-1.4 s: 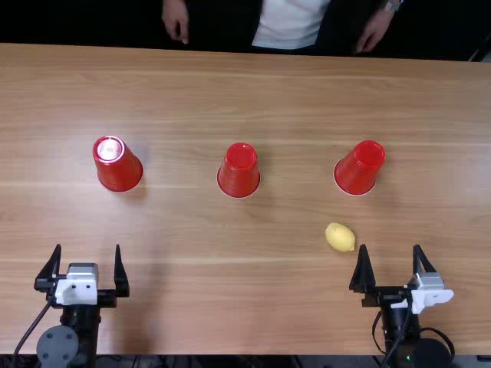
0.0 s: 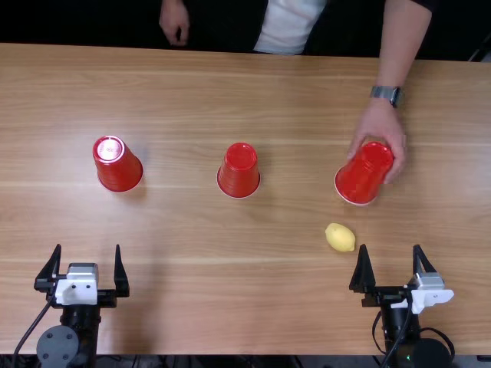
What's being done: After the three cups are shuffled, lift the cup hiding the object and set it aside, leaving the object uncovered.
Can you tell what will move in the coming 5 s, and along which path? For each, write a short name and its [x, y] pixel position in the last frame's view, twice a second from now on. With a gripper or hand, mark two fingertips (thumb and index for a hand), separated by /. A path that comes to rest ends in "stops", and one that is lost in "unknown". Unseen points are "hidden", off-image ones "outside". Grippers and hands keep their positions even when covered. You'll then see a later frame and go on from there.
red plastic cup: [364, 173] [362, 175] [361, 176] [360, 178] [352, 174] [294, 152] [242, 177] [246, 172] [250, 167] [294, 150] [334, 168]
red plastic cup: [239, 170] [239, 170] [239, 170] [239, 170] [246, 176] [297, 212] [339, 173] [336, 182] [332, 192] [274, 211] [249, 187]
hand on the left: [183, 43]/[176, 44] [182, 35]/[171, 37] [180, 27]/[167, 31] [183, 28]/[169, 35] [260, 148]/[253, 171] [309, 190]/[313, 213] [361, 167]/[346, 179] [322, 156]/[313, 173] [282, 144]/[281, 168] [305, 137]/[292, 149] [353, 161]/[340, 172]
hand on the right: [349, 159]/[386, 182] [347, 158]/[387, 186] [346, 158]/[387, 190] [345, 158]/[388, 193] [340, 156]/[372, 185] [292, 126]/[307, 163] [239, 149]/[255, 189] [277, 157]/[286, 189] [316, 165]/[317, 190] [280, 179]/[271, 204] [246, 167]/[248, 186]

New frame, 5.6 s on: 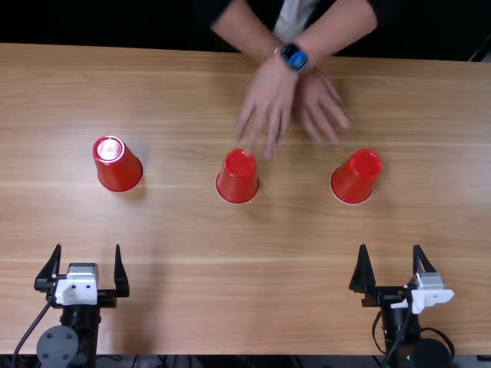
hand on the left: [342, 104]/[348, 127] [158, 34]/[148, 34] [177, 22]/[169, 21] [180, 21]/[172, 20] [174, 31]/[166, 29] [166, 38]/[158, 37] [167, 45]/[160, 45] [192, 29]/[185, 30] [182, 41]/[174, 41] [175, 41]/[169, 41] [175, 42]/[169, 43]
hand on the right: [235, 144]/[249, 153] [345, 25]/[354, 25] [339, 26]/[348, 28] [338, 25]/[345, 24] [330, 35]/[337, 34] [324, 38]/[331, 40] [326, 39]/[331, 40] [357, 48]/[364, 50] [344, 48]/[351, 51] [337, 44]/[345, 46] [333, 42]/[341, 44]
robot's left gripper: [62, 245]/[118, 245] [62, 245]/[118, 245] [62, 245]/[118, 245] [62, 244]/[118, 245] [38, 237]/[102, 236] [19, 217]/[90, 217] [20, 210]/[92, 213] [21, 191]/[92, 196] [21, 201]/[90, 198] [24, 203]/[92, 199] [25, 204]/[93, 200]
robot's right gripper: [363, 244]/[415, 243] [363, 244]/[415, 243] [363, 244]/[415, 243] [364, 244]/[416, 243] [394, 248]/[461, 246] [401, 223]/[468, 222] [400, 217]/[466, 216] [398, 209]/[463, 206] [389, 186]/[449, 184] [376, 160]/[431, 159] [356, 164]/[406, 162]

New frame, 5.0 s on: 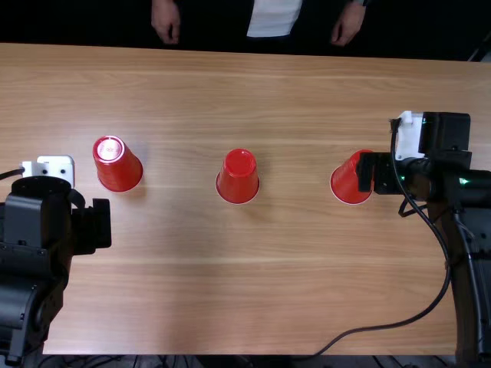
red plastic cup: [356, 177] [356, 177] [356, 177] [356, 177] [353, 177] [365, 173] [402, 160] [416, 187] [422, 229] [418, 240] [417, 239]
robot's left gripper: [25, 204]/[93, 200] [28, 206]/[95, 200] [28, 218]/[95, 212] [29, 218]/[95, 212] [29, 217]/[96, 212] [29, 217]/[96, 212] [29, 217]/[96, 212] [31, 217]/[97, 212] [32, 217]/[98, 212] [28, 221]/[95, 216] [24, 225]/[92, 219]
robot's right gripper: [356, 164]/[406, 162] [344, 151]/[391, 148] [338, 151]/[383, 151] [334, 159]/[377, 159] [342, 162]/[372, 162] [353, 156]/[378, 156] [382, 137]/[411, 139] [424, 187]/[452, 195] [417, 213]/[443, 222] [411, 216]/[443, 228] [402, 170]/[451, 177]

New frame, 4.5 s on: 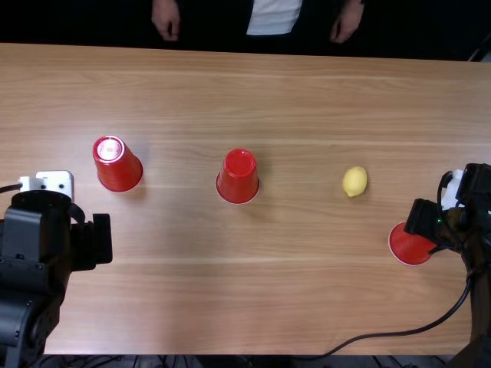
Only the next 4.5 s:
hand on the left: [175, 39]/[169, 40] [175, 40]/[169, 41] [175, 41]/[169, 42] [176, 42]/[170, 43] [176, 43]/[170, 44] [177, 44]/[170, 44] [177, 44]/[171, 44] [174, 43]/[168, 45] [166, 48]/[158, 48] [160, 48]/[152, 48]
hand on the right: [331, 39]/[339, 42] [331, 40]/[339, 42] [331, 40]/[339, 43] [331, 41]/[339, 43] [331, 41]/[338, 44] [331, 42]/[339, 44] [332, 42]/[340, 44] [330, 42]/[338, 45] [323, 43]/[331, 45] [318, 41]/[325, 44]
robot's left gripper: [28, 221]/[95, 216] [23, 225]/[92, 219] [24, 247]/[91, 240] [22, 252]/[90, 245] [24, 283]/[86, 270] [41, 289]/[97, 278] [49, 250]/[104, 243] [64, 246]/[119, 245] stops
robot's right gripper: [410, 216]/[443, 228] [396, 168]/[446, 174] [351, 193]/[405, 188] [357, 215]/[415, 209] [368, 261]/[426, 256] [369, 276]/[425, 275] [375, 249]/[433, 248] [361, 244]/[415, 243] stops

